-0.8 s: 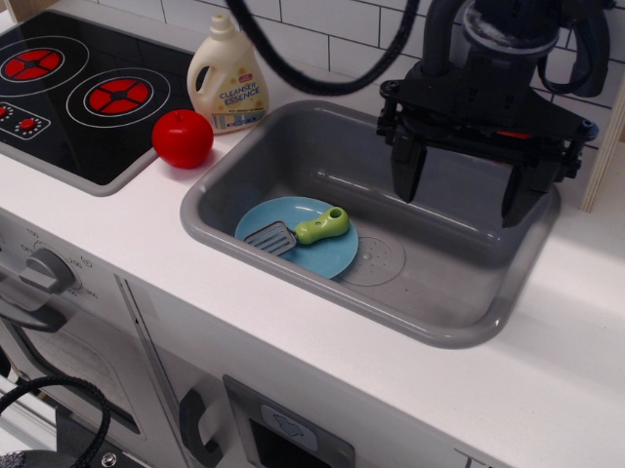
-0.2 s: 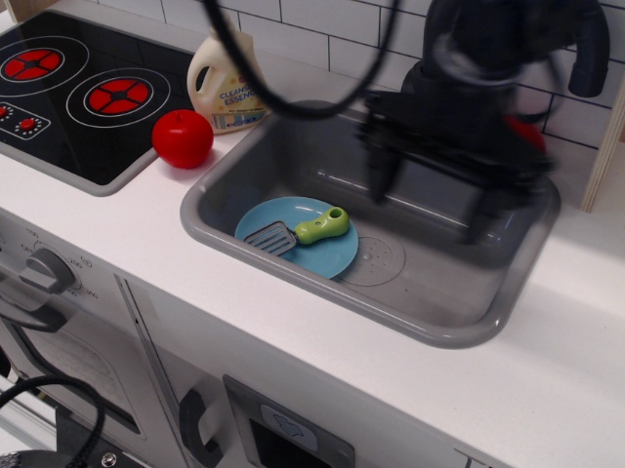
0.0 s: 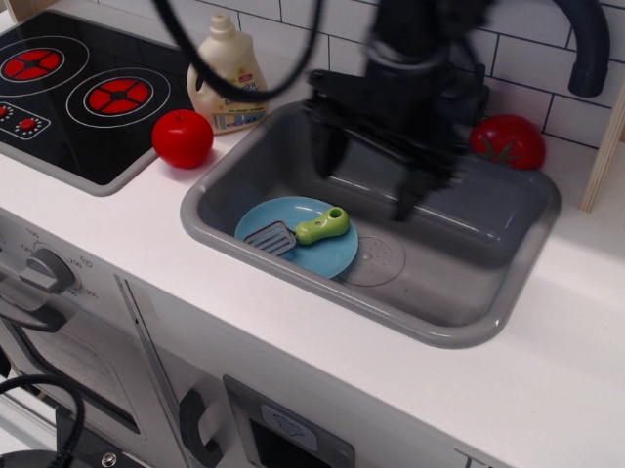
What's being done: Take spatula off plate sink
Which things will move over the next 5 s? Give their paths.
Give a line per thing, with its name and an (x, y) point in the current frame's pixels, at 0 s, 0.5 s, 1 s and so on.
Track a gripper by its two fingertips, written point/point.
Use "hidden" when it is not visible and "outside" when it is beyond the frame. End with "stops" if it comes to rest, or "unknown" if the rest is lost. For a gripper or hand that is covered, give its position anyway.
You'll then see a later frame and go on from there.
green-handled spatula: (297, 232) (297, 232) (297, 232) (297, 232) (297, 232) (295, 228) (296, 197) (322, 187) (399, 226) (441, 254) (448, 265)
black robot gripper: (324, 176)/(400, 219) (288, 155)/(334, 204) (285, 168)/(318, 218) (288, 194)/(317, 242) (292, 208)/(320, 254) (300, 222)/(315, 243) (303, 192)/(315, 208) (327, 179)/(349, 194) (392, 215)/(424, 227) (415, 243)/(468, 256) (409, 232)/(485, 248)

